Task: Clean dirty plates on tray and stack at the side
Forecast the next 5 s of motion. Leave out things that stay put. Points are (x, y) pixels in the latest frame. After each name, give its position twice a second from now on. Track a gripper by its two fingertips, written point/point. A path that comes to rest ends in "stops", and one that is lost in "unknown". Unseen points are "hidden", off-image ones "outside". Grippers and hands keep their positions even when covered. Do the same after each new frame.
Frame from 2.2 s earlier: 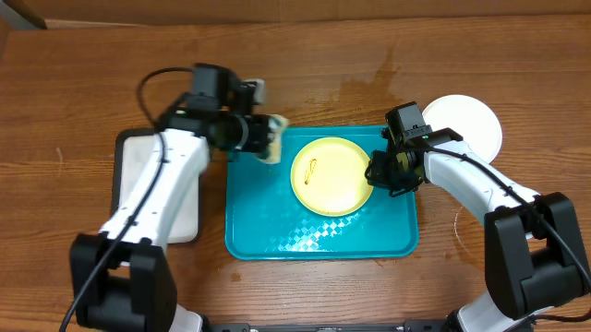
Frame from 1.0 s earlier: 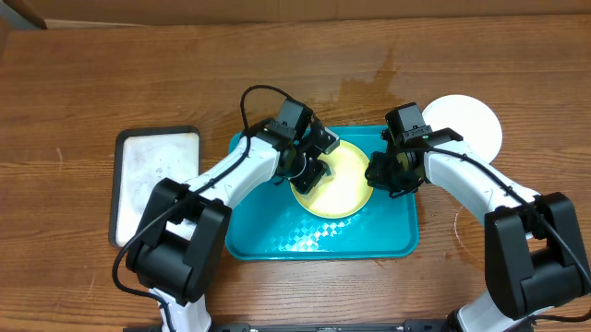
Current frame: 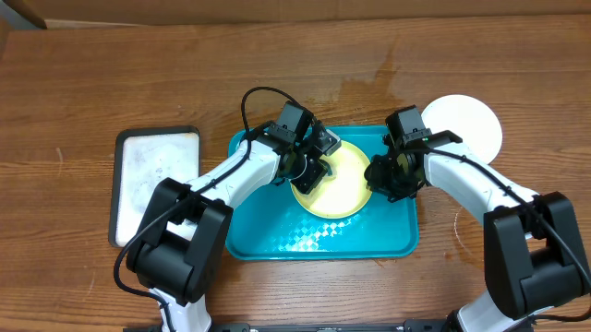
yellow and green sponge: (319, 175) (319, 176) (318, 178) (318, 176) (318, 175) (318, 174) (316, 170) (316, 165) (318, 157) (321, 148) hidden
robot's left gripper: (319, 177)/(319, 177) (318, 177)/(318, 177) (316, 181)/(317, 181) (317, 178)/(317, 178) (315, 183)/(315, 183) (316, 177)/(317, 177) (315, 166)/(315, 166) (316, 157)/(316, 157) (318, 151)/(318, 151) (325, 130)/(325, 130) (327, 100)/(327, 100)

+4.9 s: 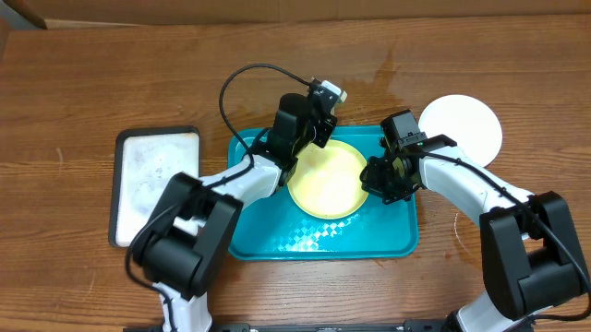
yellow plate: (328, 179) (328, 179) (336, 173) (324, 163) (328, 179) (328, 179) (326, 178) (322, 174) (309, 136) (294, 129) (295, 123)
yellow and green sponge: hidden (229, 105) (187, 154) (180, 165) (178, 167) (178, 170) (178, 171) (178, 172) stops
robot's left gripper: (329, 102)/(329, 102) (223, 112)/(223, 112) (172, 158)/(172, 158) (177, 160)/(177, 160) (174, 164)/(174, 164) (174, 168)/(175, 167) (173, 168)/(175, 167) (174, 168)/(175, 167) (175, 169)/(175, 169) stops
robot's right gripper: (368, 190)/(368, 190) (354, 192)/(373, 199) (375, 192)/(375, 192) (365, 155)/(366, 155) (334, 149)/(334, 149) (359, 152)/(382, 155) (359, 187)/(374, 190) (362, 182)/(362, 182) (356, 128)/(357, 128) (333, 124)/(333, 124) (340, 114)/(340, 114)

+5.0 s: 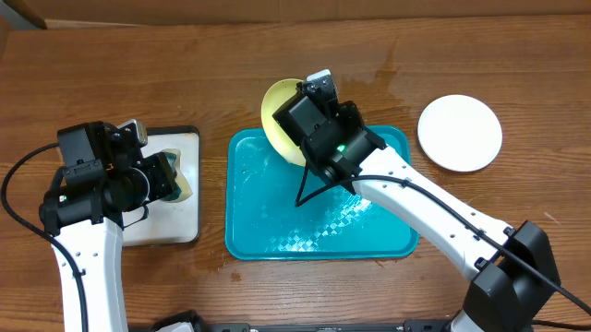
yellow plate: (295, 123) (268, 112) (264, 98) (259, 94) (249, 98) (265, 113) (347, 95) (457, 90) (466, 115) (461, 133) (461, 133)
yellow and green sponge: (176, 175) (175, 176) (175, 176) (175, 176) (175, 176) (175, 176) (170, 174) (171, 176) (173, 181) (163, 194) (157, 202)
robot's left gripper: (173, 172)/(173, 172) (172, 173)/(172, 173) (172, 173)/(172, 173) (172, 173)/(172, 173) (172, 173)/(172, 173) (171, 173)/(172, 173) (165, 171)/(165, 171) (170, 173)/(170, 173) (173, 175)/(174, 175) (157, 186)/(187, 172) (149, 185)/(189, 168)
robot's right gripper: (340, 114)/(340, 114) (308, 110)/(308, 110) (307, 101)/(307, 101) (304, 100)/(304, 100) (295, 101)/(295, 101) (310, 113)/(310, 113) (386, 107)/(386, 107) (507, 116)/(507, 116) (505, 126)/(509, 130) (494, 118)/(520, 142) (490, 115)/(523, 146)

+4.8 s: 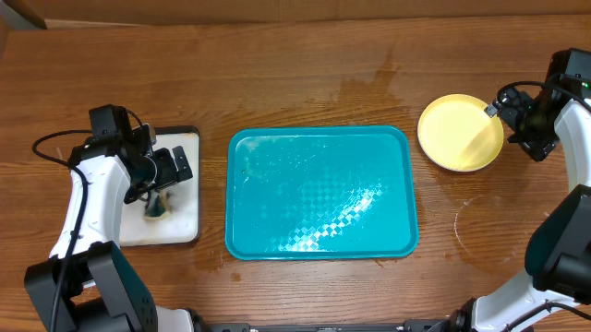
robot's right gripper: (490, 115)/(523, 146) (490, 115)/(523, 146) (490, 115)/(523, 146) (491, 110)/(525, 141) (512, 79)/(562, 107) (564, 176)/outside (530, 173)/(575, 182) (473, 173)/(513, 178) (456, 180)/(493, 190) stops

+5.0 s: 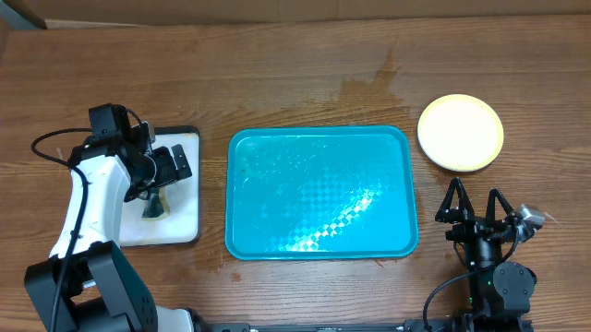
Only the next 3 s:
robot's left gripper: (148, 184)/(188, 168) (116, 160)/(165, 143) (119, 198)/(181, 193) (131, 184)/(187, 184) (163, 187)/(209, 186) (175, 194)/(222, 196) (175, 193)/(222, 196)

